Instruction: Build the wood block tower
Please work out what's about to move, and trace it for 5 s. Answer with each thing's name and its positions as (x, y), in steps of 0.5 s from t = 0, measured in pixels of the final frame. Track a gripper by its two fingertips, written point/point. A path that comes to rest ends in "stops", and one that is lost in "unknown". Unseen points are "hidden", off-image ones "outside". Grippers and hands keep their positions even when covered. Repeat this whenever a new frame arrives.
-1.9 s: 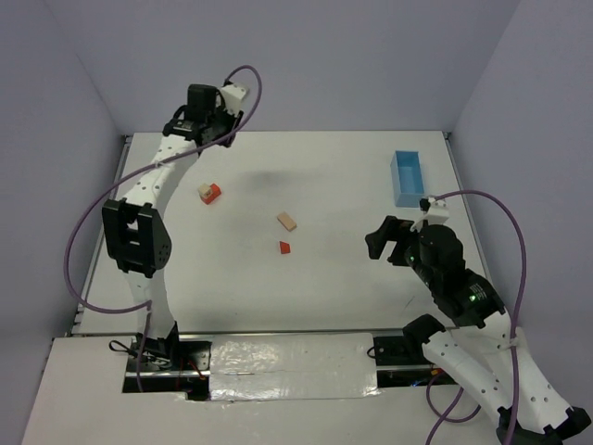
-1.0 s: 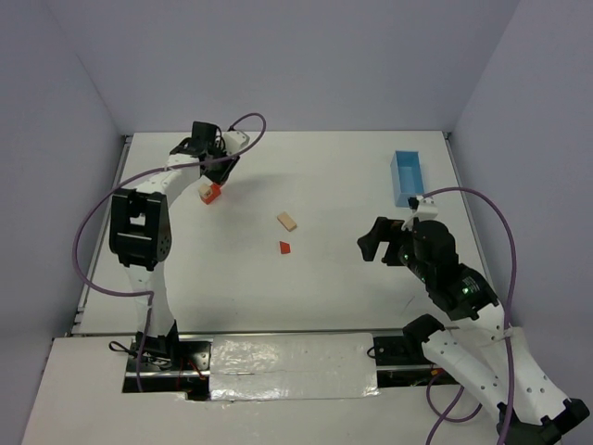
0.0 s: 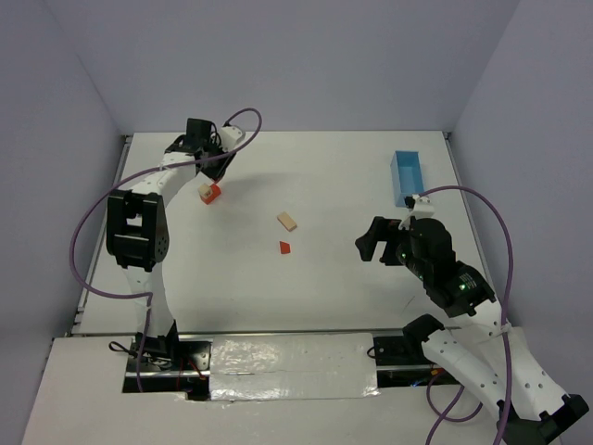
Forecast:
robot's left gripper: (215, 168)/(223, 174) (214, 172)/(221, 178) (213, 172)/(221, 178) (213, 175)/(220, 181) (212, 175)/(220, 181) (212, 176)/(219, 182) (212, 176)/(219, 182) (210, 175)/(220, 182) (208, 174)/(220, 183) (227, 153)/(250, 169) (285, 181)/(303, 203)

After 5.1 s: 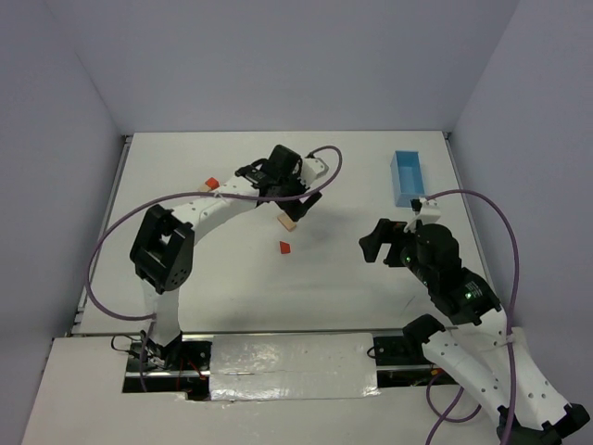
flat tan wood block: (286, 221) hidden hidden hidden (204, 163) (196, 170) (198, 175) (200, 178) (203, 176) (207, 178) (208, 179)
robot's left gripper: (285, 193)/(303, 213) (280, 211)/(296, 230) (281, 211)/(295, 228) (280, 211)/(292, 225) (221, 162)/(242, 161) (178, 173)/(197, 162) (186, 181)/(203, 169) (187, 182)/(203, 170) (192, 182)/(207, 169) stops

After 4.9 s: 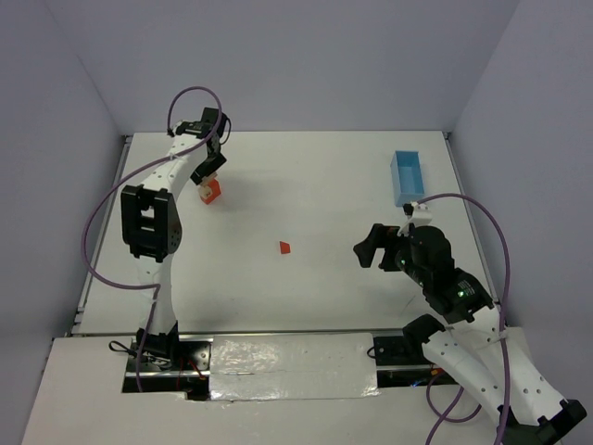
robot's left gripper: (196, 182)/(211, 170) (195, 184)/(210, 172) (196, 183)/(212, 171) (197, 185)/(212, 173) (196, 186)/(212, 175) (196, 186)/(211, 175) (197, 187)/(213, 175) (196, 187)/(212, 175) (193, 190)/(214, 173) (192, 184)/(214, 167) (196, 176)/(221, 162)

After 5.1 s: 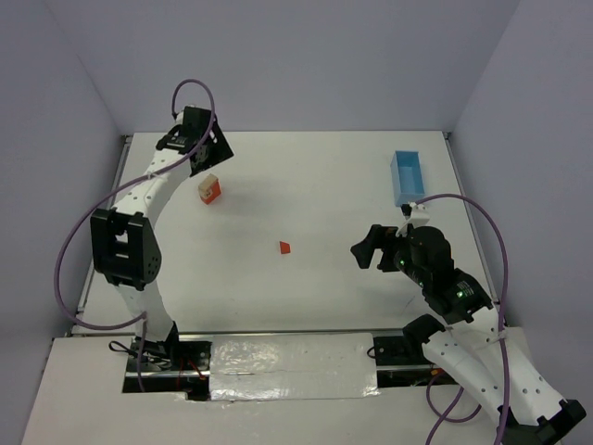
robot's left gripper: (201, 168)/(226, 156) (226, 158)/(226, 158) (222, 163)/(222, 163) (221, 169)/(221, 169) (220, 175)/(220, 175) (219, 177)/(219, 177) (219, 177)/(219, 177) (228, 163)/(228, 163) (205, 154)/(205, 154) (217, 188)/(217, 188) (212, 193)/(212, 193)

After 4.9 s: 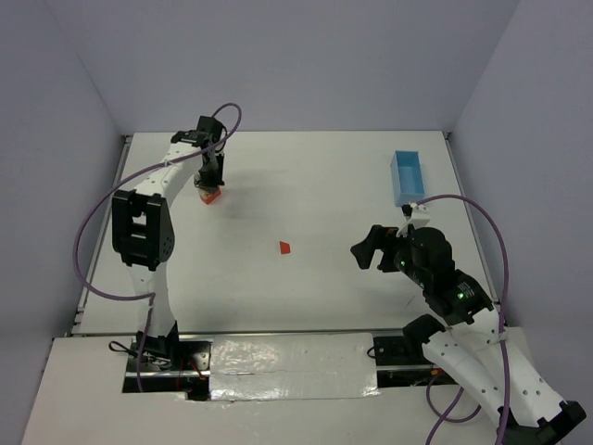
robot's left gripper: (213, 193)/(213, 193) (208, 193)/(208, 193) (207, 192)/(207, 192) (206, 192)/(206, 192) (214, 193)/(214, 193) (250, 214)/(277, 224) (200, 218)/(233, 216) (184, 244)/(218, 243) (188, 243)/(221, 243) (190, 243)/(223, 243) (211, 244)/(241, 251)
robot's right gripper: (352, 247)/(381, 247) (352, 247)/(381, 247) (352, 247)/(381, 247) (352, 247)/(381, 247) (352, 247)/(381, 247) (355, 245)/(384, 245) (322, 264)/(348, 259) (270, 248)/(290, 243) (278, 247)/(288, 245) (281, 245)/(283, 244) (291, 250)/(293, 249)

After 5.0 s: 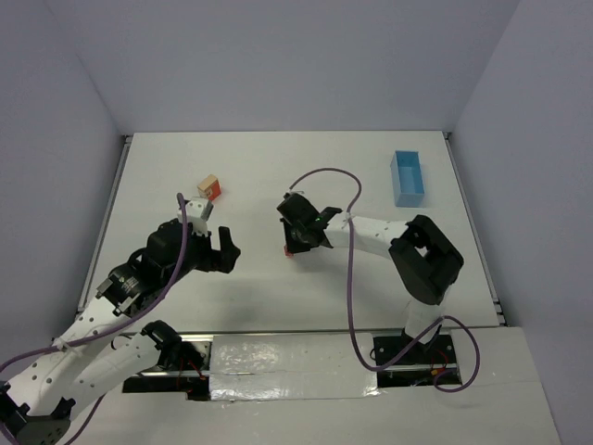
red wedge block: (288, 250) (304, 241) (317, 237) (328, 237) (330, 237) (331, 236) stops
robot's left gripper: (209, 244)/(239, 250) (245, 239)/(267, 257) (276, 205)/(292, 237) (308, 212)/(319, 247) (318, 216)/(326, 245) (320, 217)/(330, 253) (327, 228)/(332, 245) (328, 225)/(333, 246) (328, 226)/(333, 243) (328, 228)/(332, 242) (327, 214)/(337, 251)
robot's right gripper: (289, 249)/(292, 249) (308, 242)/(310, 242) (329, 232)/(331, 232) (331, 238)/(332, 238) (332, 241)/(333, 241) (334, 239)/(335, 239) stops

